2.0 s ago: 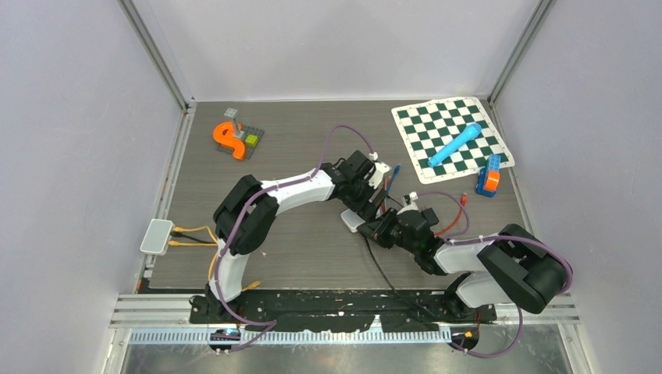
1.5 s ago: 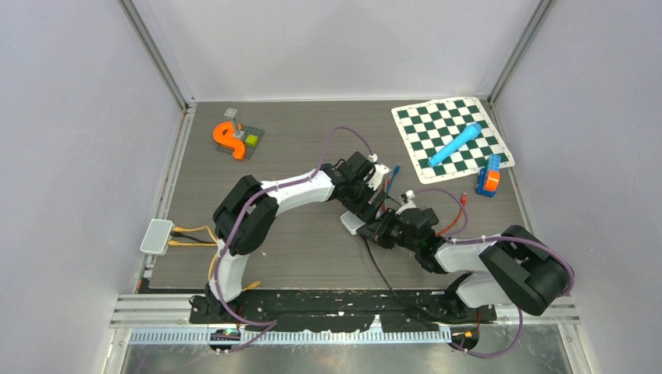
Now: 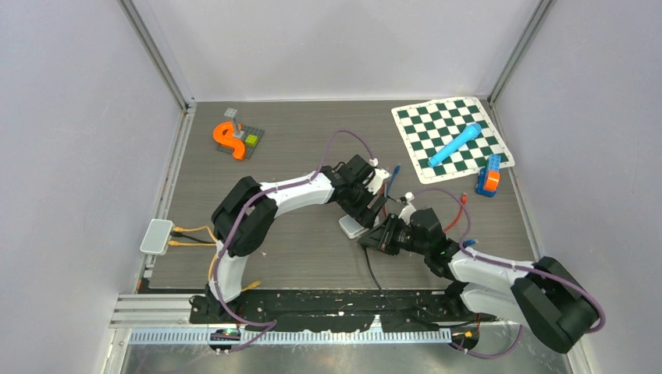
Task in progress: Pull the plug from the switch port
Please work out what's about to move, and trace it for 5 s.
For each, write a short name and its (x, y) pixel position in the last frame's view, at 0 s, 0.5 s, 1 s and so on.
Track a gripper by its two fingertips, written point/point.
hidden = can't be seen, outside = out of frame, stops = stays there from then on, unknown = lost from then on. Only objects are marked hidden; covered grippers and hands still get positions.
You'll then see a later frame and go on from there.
black ethernet cable: (380, 285) (387, 282) (391, 278) (391, 275) (389, 272) (385, 272) (381, 268) (377, 260) (376, 259) (375, 256) (373, 247)
robot's left gripper: (356, 212)/(371, 225) (356, 213)/(372, 228) (345, 206)/(365, 223) (341, 214)/(361, 230) (368, 232)/(382, 245) (379, 229)/(380, 230) (362, 213)/(363, 214) (364, 206)/(365, 206) (363, 205)/(365, 205) (364, 205)/(365, 206) (348, 198)/(369, 203)
robot's right gripper: (360, 241)/(361, 242) (376, 232)/(378, 232) (385, 222)/(387, 223) (381, 207)/(383, 208) (376, 196)/(378, 197) (373, 194)/(378, 196) (381, 211)/(394, 213) (365, 238)/(378, 233) (352, 239)/(363, 230) (353, 233)/(358, 229) (354, 228)/(355, 227)

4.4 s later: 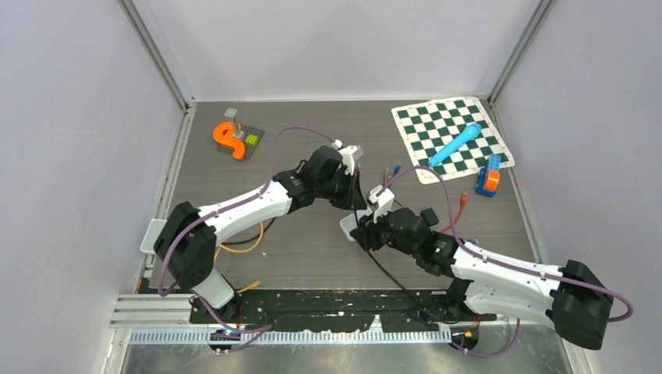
white network switch: (360, 223) (360, 223) (360, 223) (360, 223) (360, 223) (360, 223) (360, 223) (360, 223) (362, 223) (374, 219) (382, 215)
black ethernet cable: (375, 257) (373, 248) (375, 229) (400, 207) (413, 226) (417, 235) (416, 235) (415, 235) (414, 235) (416, 235) (420, 235)
red ethernet cable: (418, 219) (418, 219) (418, 219) (418, 219) (418, 219) (418, 219) (418, 219) (418, 219) (419, 219) (424, 218) (432, 217)
robot's left gripper: (364, 206)/(366, 206) (358, 203)/(366, 205) (320, 183)/(348, 188) (303, 180)/(333, 183) (307, 192)/(335, 196) (311, 200)/(339, 204) (309, 219)/(336, 223) (323, 232)/(344, 234) (342, 229)/(355, 229) (356, 220)/(367, 221) (365, 217)/(376, 218)
robot's right gripper: (351, 233)/(360, 226) (356, 230)/(357, 230) (349, 217)/(350, 216) (363, 188)/(364, 187) (387, 196)/(388, 196) (393, 201)/(394, 201) (388, 200)/(397, 202) (370, 207)/(381, 207) (365, 210)/(375, 210) (378, 211)/(386, 211) (385, 212)/(394, 213)

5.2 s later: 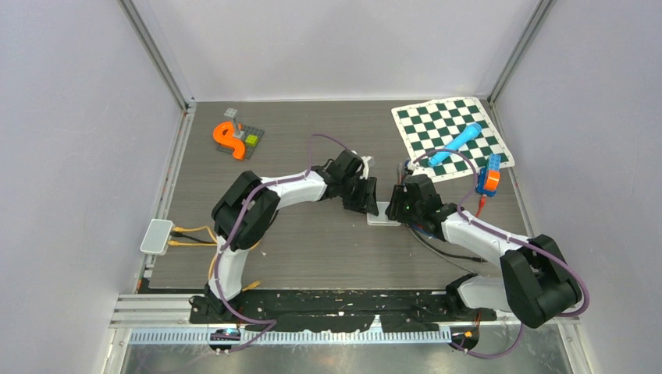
white network switch: (156, 237) (156, 237) (156, 237) (156, 237) (156, 237) (156, 237) (170, 224) (197, 198) (231, 193) (260, 194) (280, 194)
black ethernet cable: (238, 229) (238, 229) (238, 229) (238, 229) (238, 229) (238, 229) (246, 226) (264, 232) (294, 248) (312, 260) (324, 266)
yellow ethernet cable: (230, 236) (230, 236) (230, 236) (230, 236) (230, 236) (230, 236) (231, 237) (236, 237) (253, 241) (274, 255) (291, 270)
yellow ethernet cable: (213, 264) (213, 264) (213, 264) (213, 264) (213, 264) (213, 264) (217, 262) (225, 257) (240, 257) (253, 258) (262, 259)
robot's left gripper: (367, 212)/(378, 214) (341, 208)/(361, 211) (261, 186)/(293, 180) (205, 233)/(225, 207) (204, 254)/(221, 228) (209, 250)/(220, 231) (217, 234)/(218, 232) (237, 222)/(239, 221) (272, 226)/(273, 225) (294, 240)/(306, 237) (276, 217)/(303, 214)
robot's right gripper: (386, 212)/(396, 213) (376, 206)/(393, 206) (370, 207)/(387, 207) (369, 209)/(385, 209) (368, 211)/(384, 210) (368, 212)/(384, 212) (368, 214)/(384, 214) (368, 215)/(384, 215) (368, 215)/(384, 216) (364, 214)/(380, 216) (337, 206)/(353, 206)

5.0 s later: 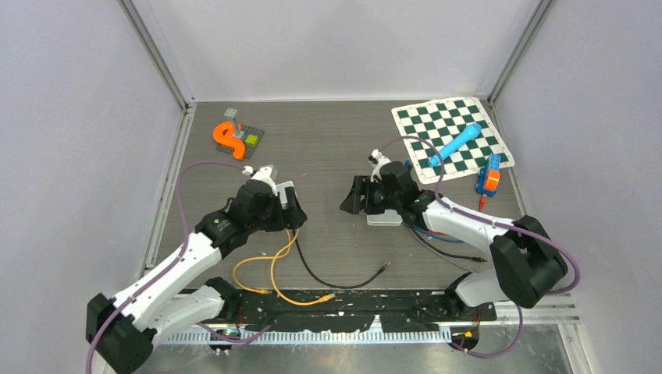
white network switch: (280, 194) (280, 195) (279, 195) (286, 198) (297, 205) (305, 213) stops
black ethernet cable: (324, 266) (324, 266) (324, 266) (329, 268) (341, 272) (354, 277) stops
yellow ethernet cable: (291, 270) (291, 270) (291, 270) (292, 270) (298, 274) (304, 279) stops
yellow ethernet cable: (262, 259) (262, 259) (262, 259) (263, 260) (269, 264) (277, 269) stops
robot's left gripper: (280, 219)/(305, 216) (242, 206)/(272, 198) (249, 194)/(272, 185) (268, 198)/(279, 193) (288, 215)/(298, 212) (279, 221)/(297, 217) (272, 211)/(292, 211) (278, 212)/(297, 216) (285, 204)/(303, 212) (284, 211)/(300, 219) (286, 212)/(302, 217)
robot's right gripper: (341, 207)/(357, 207) (311, 187)/(327, 187) (287, 180)/(301, 181) (291, 196)/(299, 196) (310, 203)/(317, 202) (316, 212)/(328, 208) (325, 224)/(336, 224) (315, 220)/(323, 223) stops

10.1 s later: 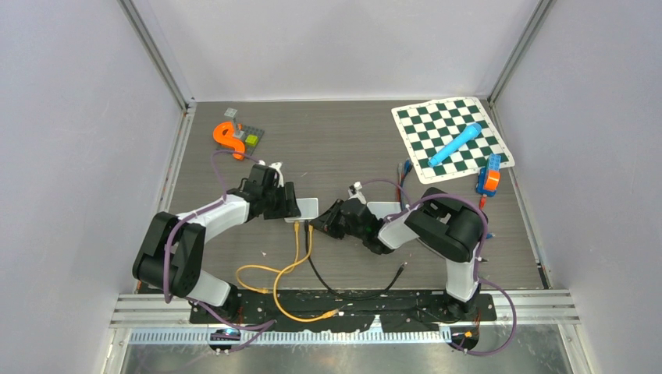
black ethernet cable: (343, 275) (341, 274) (341, 274) (341, 274) (347, 275) (358, 277) stops
yellow ethernet cable: (296, 282) (296, 281) (296, 281) (296, 281) (300, 284) (308, 289) stops
robot's left gripper: (285, 216)/(300, 214) (284, 215)/(298, 214) (277, 220)/(296, 220) (277, 203)/(298, 204) (286, 218)/(300, 218) (279, 225)/(302, 226) (273, 192)/(297, 210) (278, 206)/(292, 230) (284, 204)/(296, 228) (284, 207)/(295, 232) (284, 210)/(295, 234)
robot's right gripper: (312, 223)/(313, 225) (314, 222)/(314, 222) (329, 212)/(337, 212) (312, 202)/(321, 202) (308, 205)/(316, 204) (308, 210)/(319, 208) (327, 218)/(339, 216) (328, 225)/(339, 226) (320, 233)/(331, 233) stops

